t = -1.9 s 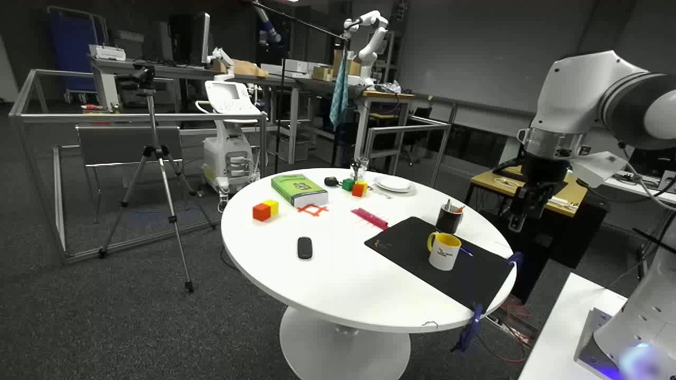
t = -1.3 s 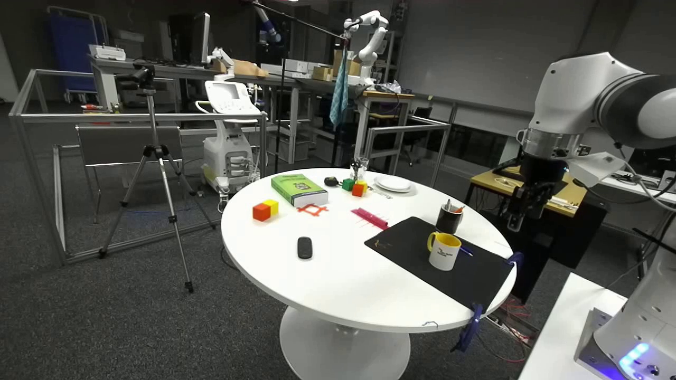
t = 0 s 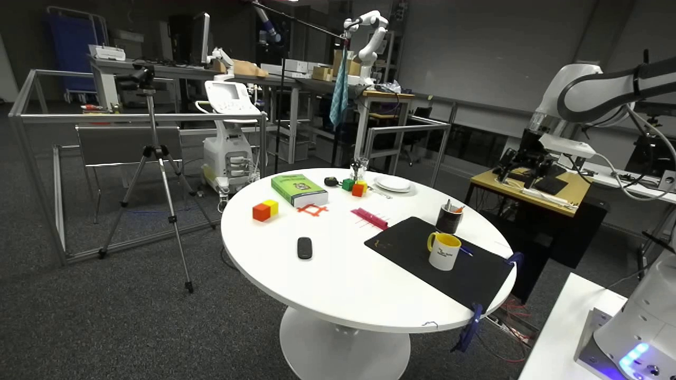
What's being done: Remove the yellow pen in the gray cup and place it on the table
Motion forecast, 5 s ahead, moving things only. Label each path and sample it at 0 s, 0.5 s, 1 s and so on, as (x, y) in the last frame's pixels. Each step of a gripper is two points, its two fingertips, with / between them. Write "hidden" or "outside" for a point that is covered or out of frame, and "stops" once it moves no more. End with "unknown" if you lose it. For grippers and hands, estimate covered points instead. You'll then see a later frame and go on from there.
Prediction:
gripper: (525, 187)/(501, 183) (521, 188)/(499, 184) (520, 191)/(497, 187) (515, 191)/(490, 184) (509, 186)/(485, 177) (501, 188)/(478, 179) (496, 190)/(474, 180) (492, 196)/(470, 186) stops

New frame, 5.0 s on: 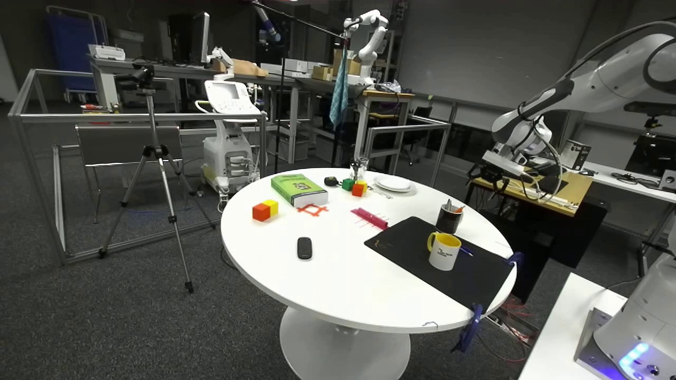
gripper: (488, 199)/(468, 188) (478, 203)/(458, 193) (473, 206)/(453, 197) (474, 208)/(453, 201) (479, 209)/(457, 204) (479, 210)/(457, 205) (476, 211)/(459, 208) (467, 210)/(463, 209) (463, 203)/(460, 203) (460, 200)/(459, 200) (460, 192)/(458, 192)

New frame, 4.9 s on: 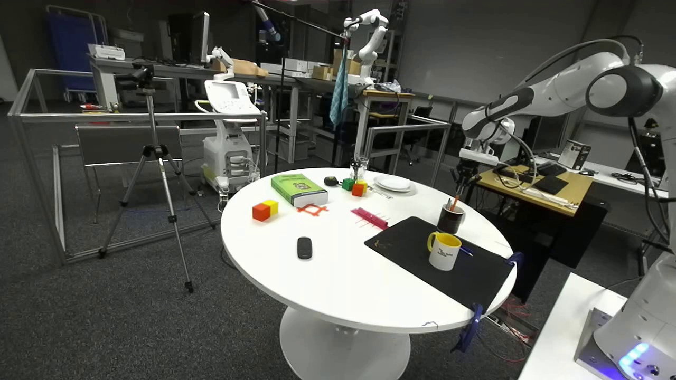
yellow-orange pen: (452, 209) (453, 199) (458, 193) (462, 187) (467, 188) (475, 201) (482, 217) (484, 223) (484, 223) (481, 226) (474, 227)
gripper: (460, 195)/(458, 194) (460, 186)/(458, 185) (464, 176)/(462, 175) (470, 169)/(468, 168) (472, 174)/(470, 173) (477, 186)/(475, 186) (483, 205)/(481, 206) (482, 207)/(480, 207) (482, 208)/(480, 208) (480, 211)/(478, 211) (473, 213)/(471, 213)

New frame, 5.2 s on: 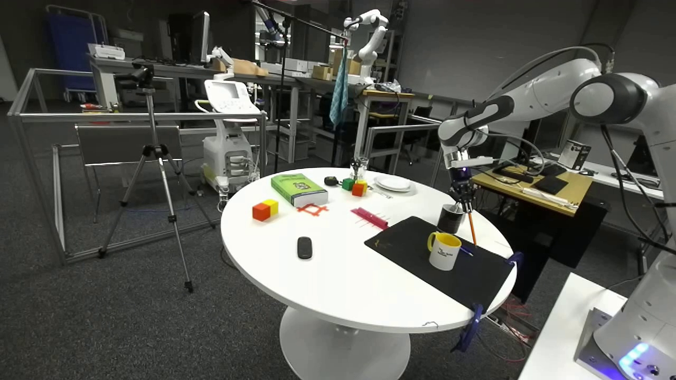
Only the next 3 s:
yellow-orange pen: (471, 227) (467, 229) (465, 231) (446, 246) stops
gripper: (470, 213)/(468, 214) (466, 216)/(464, 216) (464, 219)/(462, 219) (467, 219)/(458, 220) (469, 210)/(448, 213) (469, 195)/(447, 195) (468, 184)/(447, 181)

